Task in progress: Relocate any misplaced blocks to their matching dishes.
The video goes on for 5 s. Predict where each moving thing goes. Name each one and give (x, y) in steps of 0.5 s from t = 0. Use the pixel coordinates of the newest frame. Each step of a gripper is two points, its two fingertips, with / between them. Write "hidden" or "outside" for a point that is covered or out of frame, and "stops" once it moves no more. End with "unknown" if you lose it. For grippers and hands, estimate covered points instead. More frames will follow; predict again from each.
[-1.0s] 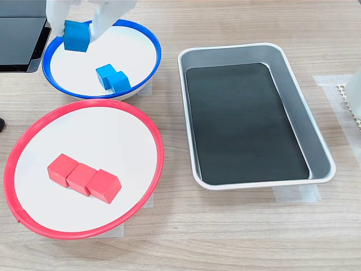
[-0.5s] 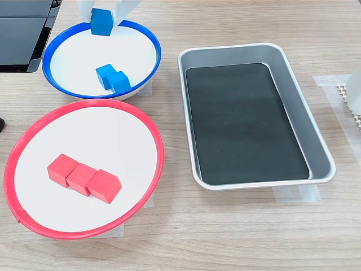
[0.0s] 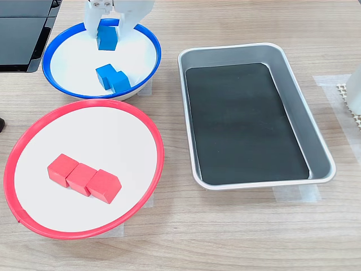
blue cube: (107, 38) (98, 56) (93, 67) stops
gripper: (110, 55)/(110, 54) (106, 62)/(105, 58) (108, 65)/(106, 58) (88, 53)/(87, 52) (151, 68)/(151, 68) (212, 42)/(212, 42) (266, 45)/(266, 45) (265, 82)/(265, 82) (268, 101)/(268, 101) stops

